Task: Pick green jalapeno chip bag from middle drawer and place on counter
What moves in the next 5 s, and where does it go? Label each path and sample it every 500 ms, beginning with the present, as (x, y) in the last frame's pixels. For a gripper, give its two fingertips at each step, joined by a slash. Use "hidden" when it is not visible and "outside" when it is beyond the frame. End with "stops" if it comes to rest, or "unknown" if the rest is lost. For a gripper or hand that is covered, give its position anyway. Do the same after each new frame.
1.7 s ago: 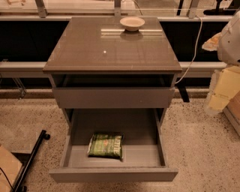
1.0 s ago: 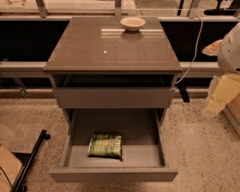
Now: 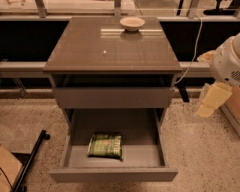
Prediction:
robot gripper: (198, 59)/(196, 118) (181, 74)/(176, 127) (165, 87)/(156, 134) (160, 92)/(151, 136) (151, 101)/(141, 142) (140, 110)/(129, 149) (134, 119)/(122, 155) (129, 124)/(117, 160) (124, 127)/(111, 160) (119, 129)/(107, 160) (115, 131)/(102, 160)

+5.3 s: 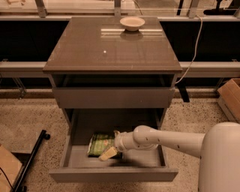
green jalapeno chip bag: (106, 146) (105, 147) (102, 152) (102, 152) (102, 152) (102, 152) (102, 152) (102, 152) (101, 154) (101, 156) (97, 157)
robot gripper: (114, 132)/(100, 159) (112, 137)/(100, 157) (106, 143)/(101, 149) (104, 144)/(104, 147) (103, 146)/(102, 148) (102, 145)/(100, 150) (103, 141)/(96, 154) (107, 138)/(94, 163) (105, 141)/(93, 164) (102, 143)/(93, 165) (99, 149)/(93, 165)

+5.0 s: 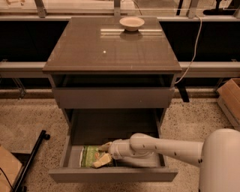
green jalapeno chip bag: (97, 157) (97, 157) (98, 156) (99, 155) (101, 152) (110, 145) (121, 135) (131, 110) (133, 78) (133, 55) (129, 49)
robot gripper: (99, 149)/(93, 165) (97, 152)/(94, 160) (96, 151)/(95, 155) (97, 149)/(97, 151) (99, 145)/(99, 147) (109, 139)/(109, 141) (120, 129)/(120, 132) (128, 102)/(128, 106) (129, 68)/(129, 71) (128, 43)/(128, 47) (124, 38)/(124, 42)

